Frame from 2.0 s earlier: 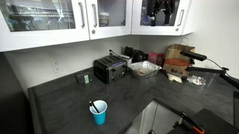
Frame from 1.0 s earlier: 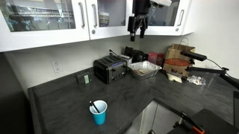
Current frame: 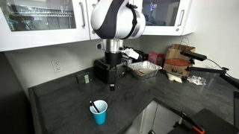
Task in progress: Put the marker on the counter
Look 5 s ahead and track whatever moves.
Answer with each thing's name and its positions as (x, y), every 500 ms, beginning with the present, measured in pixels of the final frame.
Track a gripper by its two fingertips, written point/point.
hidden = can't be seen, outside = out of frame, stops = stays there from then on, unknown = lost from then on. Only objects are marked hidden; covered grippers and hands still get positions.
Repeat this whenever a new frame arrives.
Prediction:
black and white marker: (96, 110) (96, 110) (96, 110) (96, 110) (96, 110) (96, 109) (96, 108) (96, 108) (95, 108) (93, 108) (93, 103)
gripper: (113, 81)/(112, 90) (112, 80)/(112, 89) (102, 85)/(101, 97) (100, 97)/(99, 107) (100, 103)/(99, 111) (98, 105)/(97, 111) (96, 104)/(95, 110) (98, 102)/(97, 107) (98, 104)/(97, 109) (95, 106)/(95, 110) (92, 107)/(92, 109)

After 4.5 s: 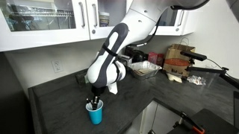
black and white marker: (93, 108) (93, 103) (92, 98) (98, 89) (115, 75) (122, 81) (130, 87) (136, 92) stops
gripper: (95, 107)/(94, 110) (92, 107)/(92, 109) (92, 101)/(92, 104) (94, 87)/(93, 89) (116, 72)/(115, 75) (124, 80)/(124, 82) (130, 85)/(129, 87) (137, 91)/(136, 93) (136, 91)/(135, 93) (131, 84)/(128, 91) (122, 84)/(118, 93)

